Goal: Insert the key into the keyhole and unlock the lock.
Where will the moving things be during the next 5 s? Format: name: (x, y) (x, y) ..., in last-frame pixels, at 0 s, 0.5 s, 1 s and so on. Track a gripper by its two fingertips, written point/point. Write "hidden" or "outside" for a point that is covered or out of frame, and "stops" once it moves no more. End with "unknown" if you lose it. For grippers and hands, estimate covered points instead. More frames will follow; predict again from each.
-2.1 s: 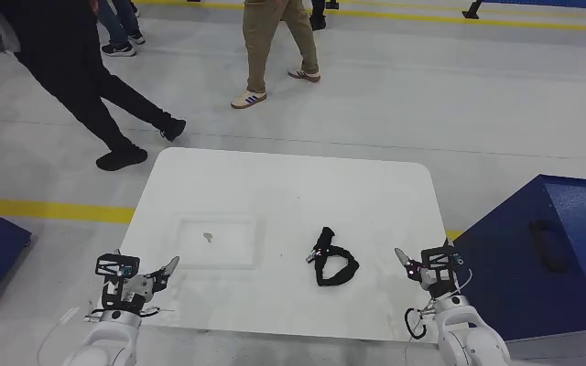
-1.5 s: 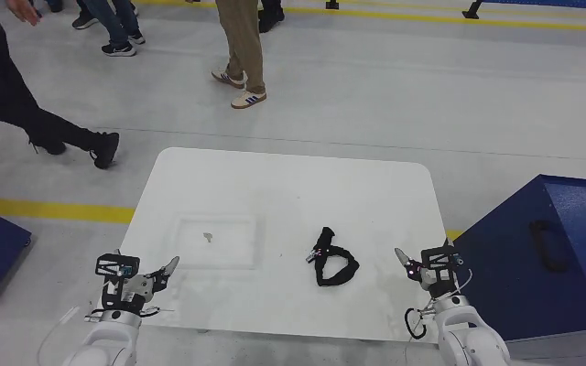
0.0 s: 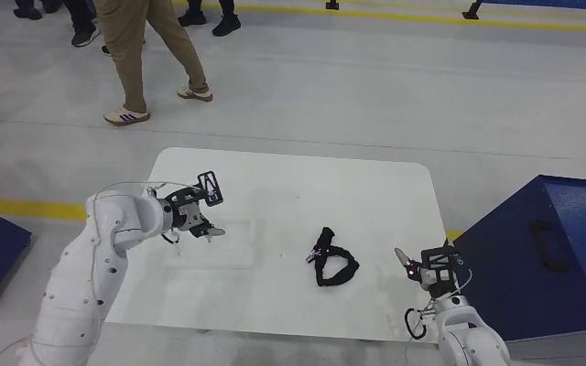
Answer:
small silver key: (208, 237) (208, 237) (208, 237) (208, 237) hidden hidden (212, 229) (213, 231) (193, 227) (216, 215) (216, 213)
clear plastic tray: (216, 242) (216, 242) (216, 242) (216, 242) (216, 242) (217, 239) (220, 234) (225, 239) (204, 245) stops
robot's left gripper: (208, 184)/(225, 234) (212, 205)/(221, 249) (214, 224)/(216, 247) (210, 231)/(210, 246) (210, 233)/(210, 244) (212, 239)/(212, 240) (215, 226)/(215, 226) (218, 230)/(218, 231) (195, 226)/(195, 227) (222, 214)/(222, 215) (214, 210)/(214, 210)

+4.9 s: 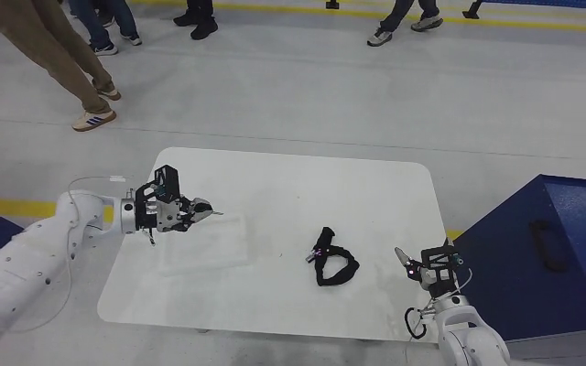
small silver key: (214, 212) (223, 214) (234, 216) stops
robot's left gripper: (214, 210)/(214, 210) (212, 216)/(212, 217) (232, 212)/(232, 213) stops
robot's right gripper: (393, 250)/(447, 241) (393, 250)/(447, 241) (393, 250)/(447, 241) (372, 241)/(415, 210) (345, 249)/(356, 204) (340, 253)/(348, 208) (329, 262)/(324, 216) (321, 265)/(316, 226) (314, 263)/(312, 240) (318, 269)/(315, 239) (313, 271)/(310, 238)

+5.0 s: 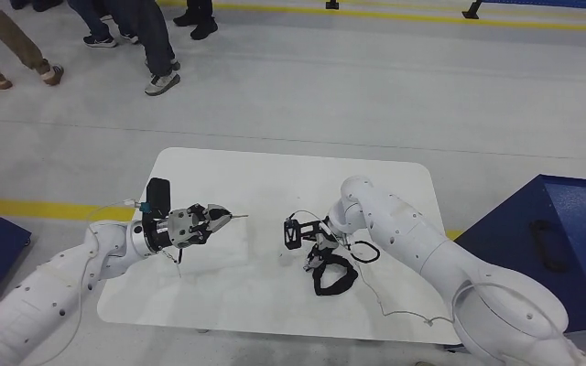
black chain lock with silver head: (331, 269) (331, 270) (331, 278) (331, 280) (330, 281) (329, 281) (329, 283) (329, 284) (329, 284) (328, 283) (321, 277)
robot's right gripper: (313, 271)/(310, 238) (317, 275)/(313, 239) (317, 266)/(316, 254) (315, 257)/(315, 256) (316, 243)/(316, 242) (330, 265)/(330, 265) (332, 274)/(332, 249) (316, 273)/(329, 239) (313, 279)/(341, 250) (312, 279)/(334, 258) (317, 266)/(322, 262)

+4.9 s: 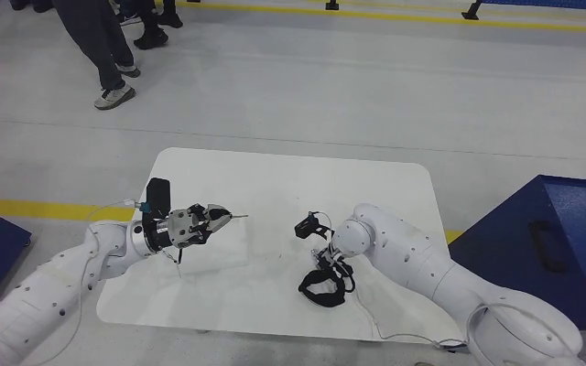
small silver key: (236, 216) (236, 216) (236, 216) (236, 216) (236, 216) (236, 216) (271, 234) (277, 244) (290, 256) (299, 266) (299, 273)
black chain lock with silver head: (323, 279) (314, 266) (322, 258) (338, 265) (346, 241) (366, 250) (353, 267) (345, 274) (339, 286) (334, 294) (331, 299)
robot's left gripper: (232, 213)/(232, 214) (232, 213)/(232, 214) (232, 213)/(232, 214) (232, 213)/(232, 214) (232, 213)/(232, 214) (232, 213)/(232, 214) (270, 235)/(270, 236) (277, 247)/(276, 248) (296, 276)/(296, 277) (299, 270)/(298, 271) (294, 277)/(293, 277)
robot's right gripper: (318, 268)/(323, 264) (313, 241)/(313, 240) (321, 242)/(321, 241) (328, 243)/(328, 241) (356, 221)/(356, 219) (375, 224)/(375, 223) (353, 249)/(353, 247) (345, 260)/(345, 258) (333, 277)/(332, 275) (332, 278)/(331, 276) (325, 284)/(325, 282)

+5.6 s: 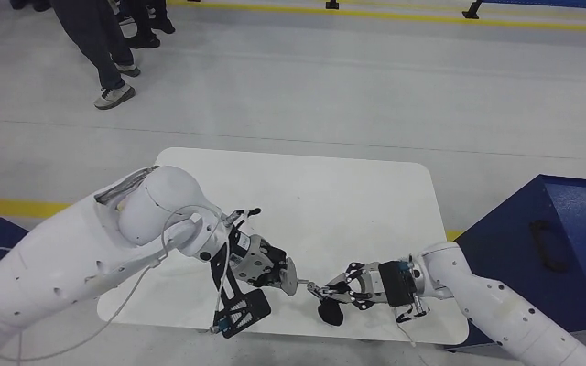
small silver key: (299, 281) (303, 285) (301, 283) (303, 287) (305, 290) (306, 294) (307, 297) (308, 298) (313, 294) (335, 291) (330, 284)
black chain lock with silver head: (328, 304) (329, 302) (327, 305) (327, 305) (328, 307) (327, 309) (327, 311) (327, 310) (330, 301) (332, 289) (334, 287)
robot's left gripper: (298, 287)/(298, 288) (301, 292)/(300, 292) (298, 291)/(298, 291) (300, 296)/(299, 296) (303, 298)/(303, 298) (305, 296)/(305, 297) (308, 312)/(307, 312) (308, 305)/(307, 305) (307, 301)/(306, 302) (337, 293)/(337, 294) (340, 288)/(340, 289)
robot's right gripper: (324, 293)/(324, 291) (324, 292)/(324, 290) (322, 295)/(322, 293) (322, 296)/(322, 294) (324, 298)/(324, 296) (327, 298)/(327, 296) (324, 295)/(324, 293) (326, 306)/(326, 304) (330, 293)/(329, 292) (334, 277)/(334, 275) (338, 277)/(338, 275)

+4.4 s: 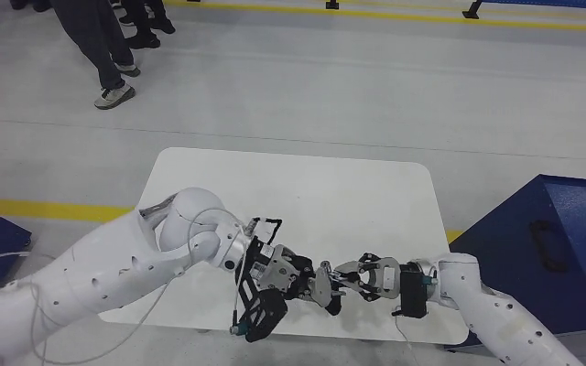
small silver key: (336, 293) (331, 285) (326, 278) (320, 276) (313, 281) (306, 286) (310, 297) (311, 302) stops
black chain lock with silver head: (331, 289) (333, 287) (335, 286) (336, 289) (335, 301) (333, 313) (331, 319) stops
robot's left gripper: (333, 300)/(332, 300) (340, 291)/(340, 292) (336, 282)/(336, 283) (312, 264)/(311, 264) (306, 269)/(305, 269) (301, 282)/(300, 282) (308, 295)/(308, 295) (309, 299)/(309, 299) stops
robot's right gripper: (334, 276)/(334, 274) (338, 276)/(338, 274) (338, 277)/(338, 275) (339, 288)/(339, 286) (332, 299)/(332, 298) (335, 308)/(335, 306) (334, 312)/(333, 311) stops

